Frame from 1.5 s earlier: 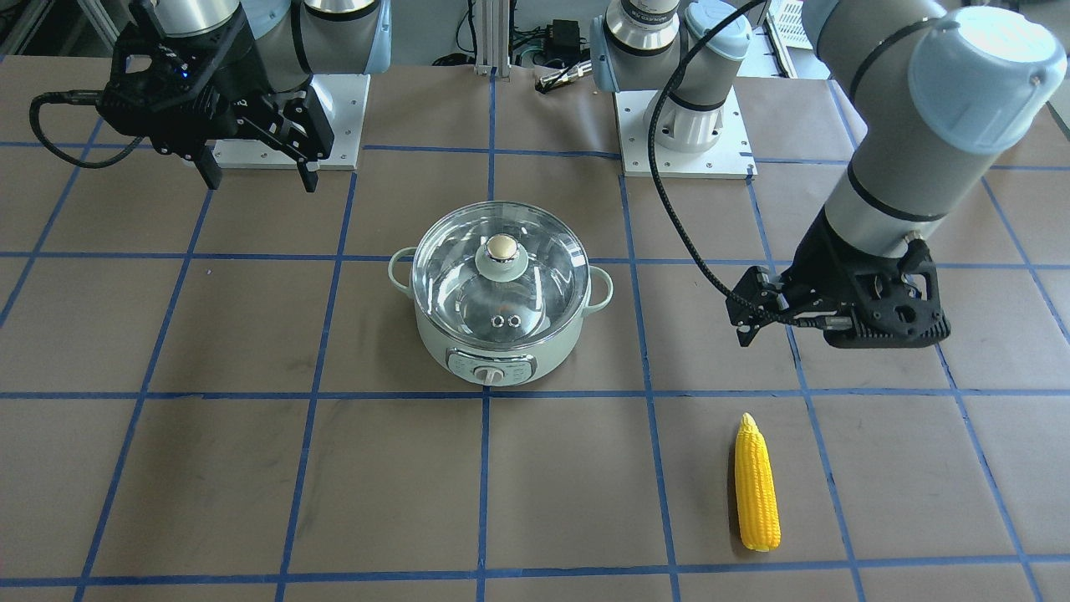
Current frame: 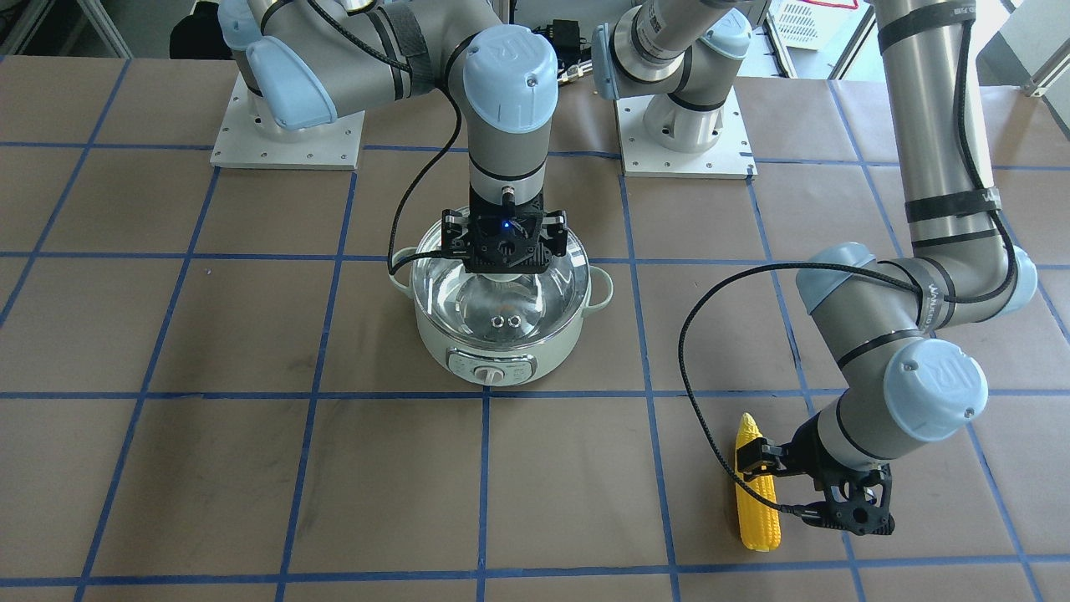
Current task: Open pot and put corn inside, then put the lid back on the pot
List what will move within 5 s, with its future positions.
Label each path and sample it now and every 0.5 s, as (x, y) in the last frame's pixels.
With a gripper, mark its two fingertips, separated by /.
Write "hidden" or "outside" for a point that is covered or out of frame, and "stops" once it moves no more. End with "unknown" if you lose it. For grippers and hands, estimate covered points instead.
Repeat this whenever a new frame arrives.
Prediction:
glass pot lid: (500, 269) (500, 269) (500, 269) (436, 247) (324, 208) (272, 186) (262, 179) stops
yellow corn cob: (756, 483) (762, 483) (768, 483) (752, 452) (718, 397) (634, 335) (542, 287) (507, 276) (504, 280) (501, 283) (500, 292)
robot's left gripper: (812, 483)/(747, 475) (796, 488)/(735, 482) (778, 489)/(736, 488) (781, 478)/(753, 479) (736, 421)/(721, 423) (612, 341)/(607, 341) (536, 287)/(532, 287) (505, 273)/(501, 273) (504, 274)/(499, 274) (502, 279)/(498, 279) (516, 279)/(485, 278)
robot's right gripper: (534, 274)/(469, 272) (526, 271)/(468, 268) (518, 271)/(484, 269) (479, 250)/(441, 247) (344, 201)/(301, 198) (277, 167)/(231, 164) stops

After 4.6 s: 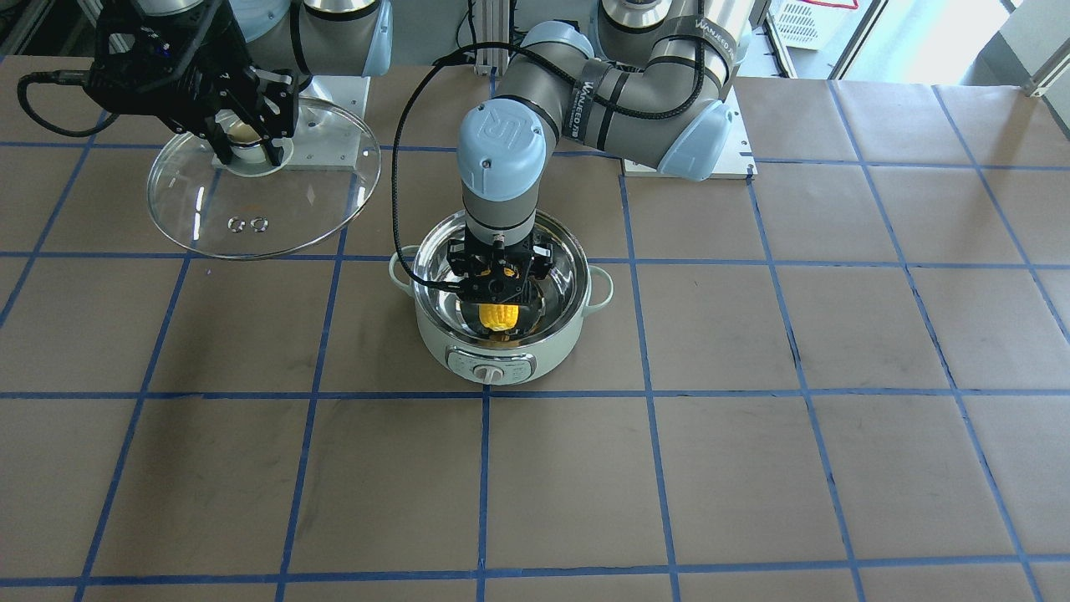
glass pot lid: (264, 179) (265, 179) (289, 187) (313, 194) (390, 229) (487, 274) (493, 274) (499, 273) stops
robot's left gripper: (502, 280)/(497, 280) (520, 277)/(481, 276) (550, 261)/(486, 260) (627, 274)/(554, 277) (755, 299)/(677, 310) (803, 287)/(725, 302) (815, 285)/(736, 302) (810, 286)/(732, 302) (791, 289)/(713, 304) stops
robot's right gripper: (276, 163)/(230, 161) (277, 163)/(231, 161) (278, 164)/(233, 161) (296, 176)/(251, 173) (431, 227)/(390, 225) (507, 267)/(471, 263) (519, 262)/(485, 259) (522, 265)/(488, 262) stops

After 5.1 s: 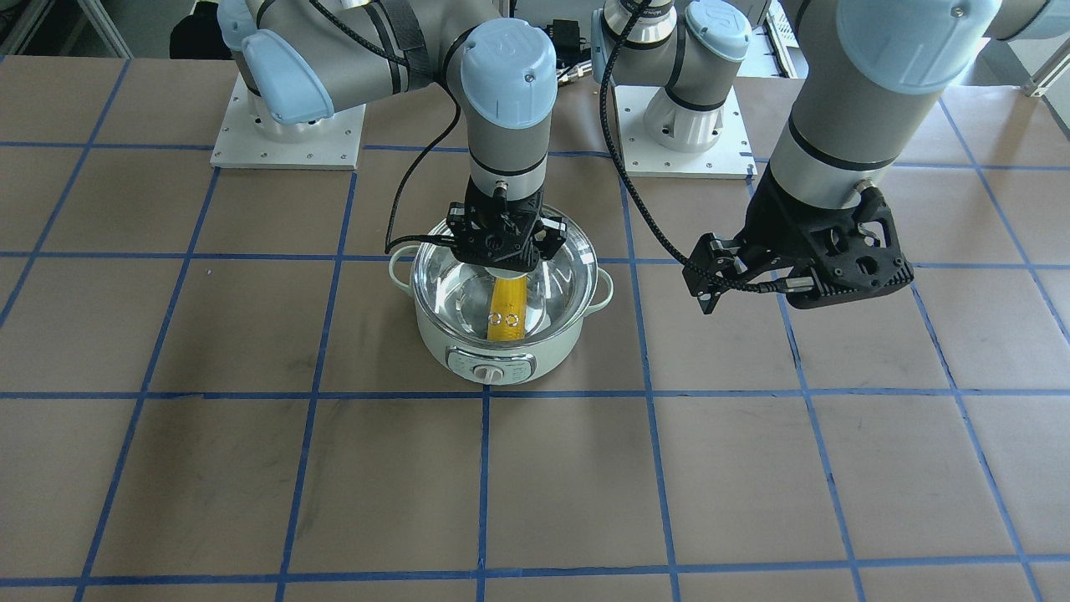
robot's right gripper: (523, 272)/(489, 266) (519, 272)/(485, 266) (518, 273)/(485, 267) (518, 274)/(485, 268) (517, 275)/(483, 269) (530, 263)/(462, 254) (450, 217)/(370, 213) (297, 185)/(204, 182) (284, 180)/(191, 176) stops

